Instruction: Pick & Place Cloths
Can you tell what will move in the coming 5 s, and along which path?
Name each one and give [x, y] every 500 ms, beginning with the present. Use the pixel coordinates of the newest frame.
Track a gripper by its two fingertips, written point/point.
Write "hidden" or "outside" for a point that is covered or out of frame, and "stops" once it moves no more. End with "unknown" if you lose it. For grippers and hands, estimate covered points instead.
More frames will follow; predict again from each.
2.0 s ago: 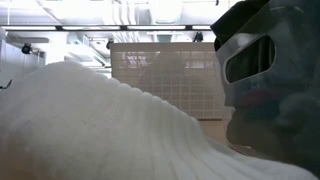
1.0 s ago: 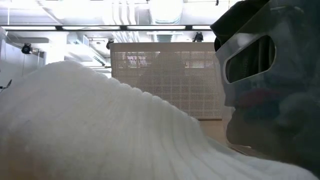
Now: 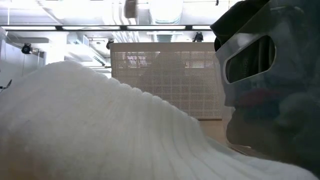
light grey cloth: [130, 5] hidden hidden hidden hidden hidden [228, 2] [222, 5] [215, 11] stops

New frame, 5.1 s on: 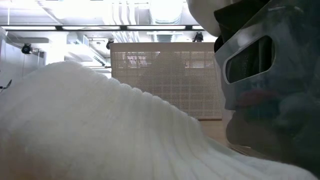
robot's right gripper: outside outside outside outside outside outside [317, 98]/outside [310, 96]/outside stops

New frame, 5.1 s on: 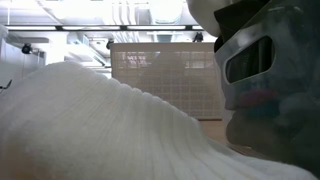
light grey cloth: [214, 12] [214, 12] [214, 12] [214, 12] [214, 12] [214, 12] [214, 12] [214, 12] [214, 12] [216, 12] [222, 12]
beige cloth: hidden hidden hidden [19, 26] [56, 15] hidden hidden hidden hidden hidden hidden
robot's right gripper: [309, 97]/outside [306, 96]/outside [278, 58]/[292, 69] outside outside outside outside outside outside outside outside

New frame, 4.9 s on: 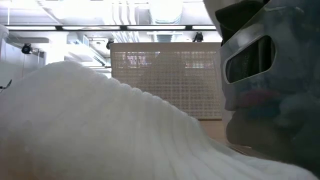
robot's right gripper: outside outside outside outside outside outside outside outside [318, 100]/outside [249, 34]/[250, 35] outside

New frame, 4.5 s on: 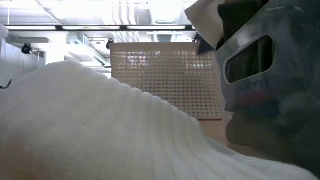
robot's left gripper: outside outside outside outside outside outside outside outside outside outside [93, 19]/[96, 4]
robot's right gripper: [249, 34]/[250, 35] outside outside outside outside outside outside outside outside outside outside

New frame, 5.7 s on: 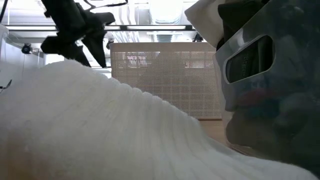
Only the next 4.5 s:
robot's left gripper: [92, 67]/[106, 60] [90, 84]/[104, 77] [91, 102]/[104, 96] [97, 111]/[105, 108] [103, 101]/[103, 101] [101, 59]/[101, 58] outside outside outside outside

